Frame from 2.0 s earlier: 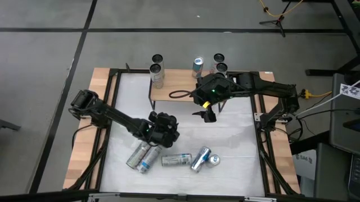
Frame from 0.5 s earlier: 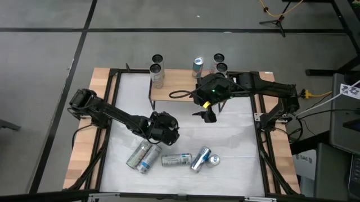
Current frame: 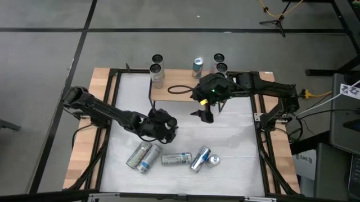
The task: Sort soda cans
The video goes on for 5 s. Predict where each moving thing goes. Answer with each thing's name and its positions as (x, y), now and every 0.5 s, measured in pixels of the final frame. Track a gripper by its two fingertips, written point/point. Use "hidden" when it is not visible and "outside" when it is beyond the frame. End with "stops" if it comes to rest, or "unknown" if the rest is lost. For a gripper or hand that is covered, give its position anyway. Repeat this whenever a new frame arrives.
silver can with black end: hidden (172, 126) (172, 126) hidden hidden hidden hidden hidden hidden hidden (180, 117)
robot's left gripper: (170, 117)/(178, 127) (160, 113)/(166, 125) (147, 105)/(152, 118) stops
robot's right gripper: (191, 114)/(191, 98) (183, 117)/(187, 102) (169, 123)/(176, 110) (167, 126)/(174, 114) (166, 125)/(175, 114) (168, 126)/(176, 114) (167, 127)/(175, 116) (169, 127)/(176, 118) (170, 129)/(174, 120) (173, 129)/(175, 119) (181, 117)/(182, 107)

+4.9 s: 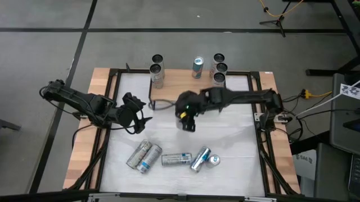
silver can with black end: (180, 120) (182, 105) (184, 90) (185, 78) (184, 78) stops
robot's left gripper: (147, 104)/(153, 117) (151, 106)/(157, 119) (158, 113)/(163, 126) (162, 112)/(166, 125) stops
robot's right gripper: (180, 120)/(181, 110) (185, 106)/(185, 96) (185, 92)/(186, 82) (186, 77)/(188, 67) (185, 78)/(186, 69) (185, 79)/(186, 70) (183, 81)/(185, 72) (183, 81)/(184, 72) (182, 82)/(184, 71) (180, 80)/(182, 68) (180, 79)/(182, 67)

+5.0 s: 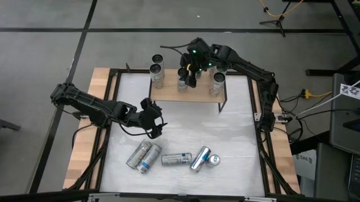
silver can with black end: (182, 80) (183, 80) (183, 80) (183, 80) (183, 80) (182, 79) (180, 75) (179, 73) (178, 73) (178, 72) (178, 68)
robot's right gripper: (180, 79)/(182, 67) (183, 73)/(186, 60) (188, 104)/(186, 89) (187, 115)/(186, 100) (185, 110)/(185, 97) (184, 101)/(186, 88) (182, 95)/(184, 82) (181, 96)/(183, 83) (176, 96)/(179, 83) (175, 90)/(178, 78) (176, 85)/(180, 73)

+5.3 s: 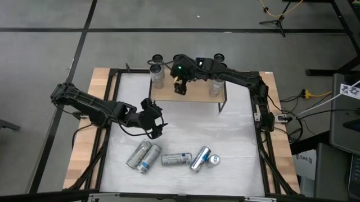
robot's left gripper: (163, 110)/(168, 123) (163, 110)/(168, 123) (163, 110)/(168, 123) (164, 117)/(169, 129) (148, 142)/(156, 151) (135, 158)/(145, 166) (129, 155)/(140, 163) (131, 153)/(141, 161) stops
robot's right gripper: (175, 83)/(179, 71) (176, 85)/(179, 73) (184, 100)/(185, 86) (207, 114)/(206, 99) (210, 130)/(208, 114) (206, 142)/(202, 128) stops

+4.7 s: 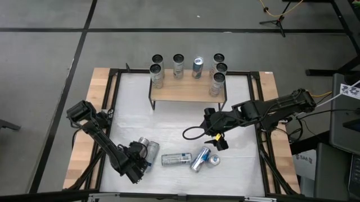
silver can with black end: (138, 152) (138, 153) (131, 158) (129, 161) (133, 161) (137, 162) (138, 161) (143, 156) stops
robot's left gripper: (132, 153)/(141, 159) (133, 154)/(140, 159) (126, 159)/(133, 165) (124, 162)/(133, 166) (127, 163)/(135, 167) (131, 163)/(139, 167) (133, 163)/(141, 167) (135, 159)/(145, 163) (137, 156)/(147, 160) (138, 155)/(148, 159) (140, 149)/(150, 153)

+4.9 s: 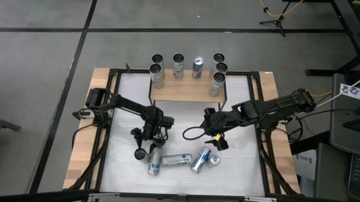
robot's left gripper: (140, 149)/(150, 154) (141, 147)/(151, 152) (142, 142)/(152, 145) (140, 141)/(150, 144) (143, 150)/(151, 152) (143, 148)/(151, 152) (152, 145)/(157, 153) (158, 146)/(161, 155) (157, 133)/(161, 145) (137, 149)/(144, 160) (135, 153)/(144, 161)

